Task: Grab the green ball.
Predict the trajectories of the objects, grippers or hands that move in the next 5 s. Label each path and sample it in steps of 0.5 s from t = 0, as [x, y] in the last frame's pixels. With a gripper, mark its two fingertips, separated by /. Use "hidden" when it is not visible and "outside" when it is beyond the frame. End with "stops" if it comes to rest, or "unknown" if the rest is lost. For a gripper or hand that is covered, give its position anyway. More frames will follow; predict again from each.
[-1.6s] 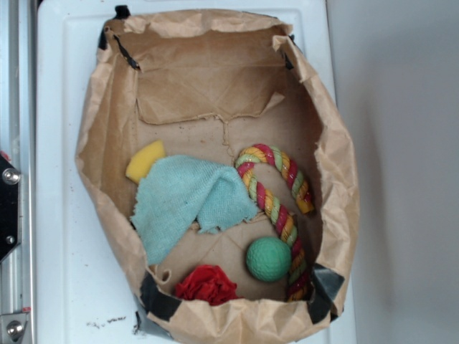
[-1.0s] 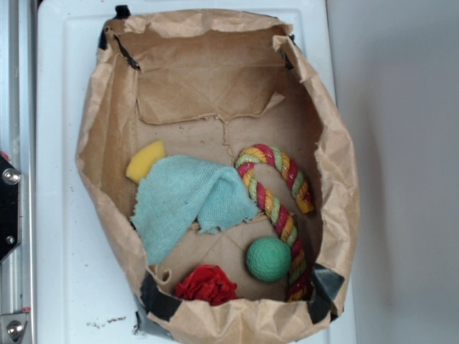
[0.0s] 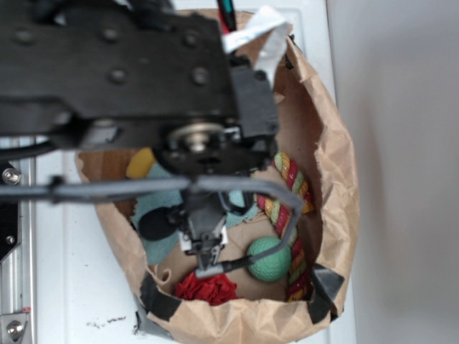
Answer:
robot gripper: [204, 240]/[204, 165] [204, 244]/[206, 170] [204, 247]/[208, 176] [193, 258]/[219, 187] [184, 269]/[219, 197] [204, 275]/[236, 202] [240, 276]/[265, 204] [252, 273]/[271, 203] [251, 279]/[270, 206] [257, 280]/[274, 209] [268, 279]/[281, 210]

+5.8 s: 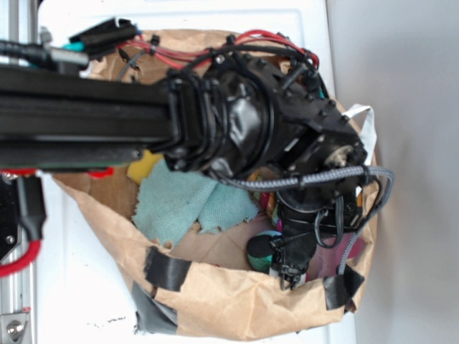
green ball: [268, 252] [267, 252] [265, 251] [261, 251] [250, 252] [250, 252] [251, 250] [250, 248] [250, 247] [234, 243] [214, 241]
light blue cloth: [188, 201] [188, 201] [188, 201] [188, 201] [188, 201] [188, 201] [188, 201] [188, 201] [188, 201] [182, 200] [172, 198]
robot gripper: [285, 277]/[292, 211] [281, 279]/[290, 211] [273, 278]/[285, 212] [263, 278]/[278, 213] [232, 279]/[257, 216] [234, 279]/[256, 216] [236, 277]/[255, 218] [236, 269]/[253, 222] [236, 265]/[252, 224] [218, 258]/[236, 216] [196, 250]/[216, 208]

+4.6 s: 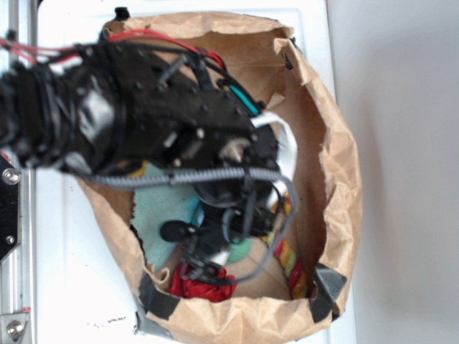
green ball: [231, 242] [210, 241] [230, 254] [240, 253] [242, 248] [242, 242] [242, 237] [243, 233] [243, 228] [239, 226] [235, 224]
light blue cloth: [181, 200] [170, 197] [174, 201] [180, 201] stops
robot gripper: [214, 257]/[232, 215] [191, 248]/[211, 207] [209, 262]/[223, 219] [221, 272]/[236, 210] [232, 275]/[236, 207] [242, 277]/[234, 205] [257, 279]/[235, 208] [270, 272]/[242, 205] [283, 265]/[248, 201] [268, 254]/[240, 202] [254, 243]/[232, 203]

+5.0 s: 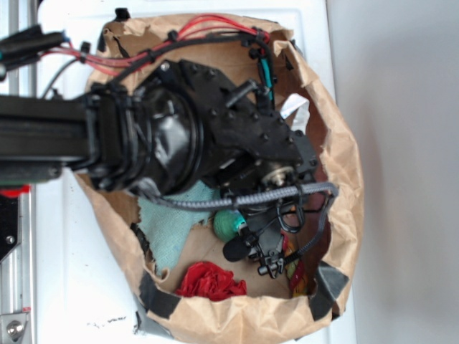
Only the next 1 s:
green ball: [235, 224] [233, 224] [221, 221]
robot gripper: [254, 243]/[232, 203] [249, 242]/[229, 203] [236, 240]/[217, 200]

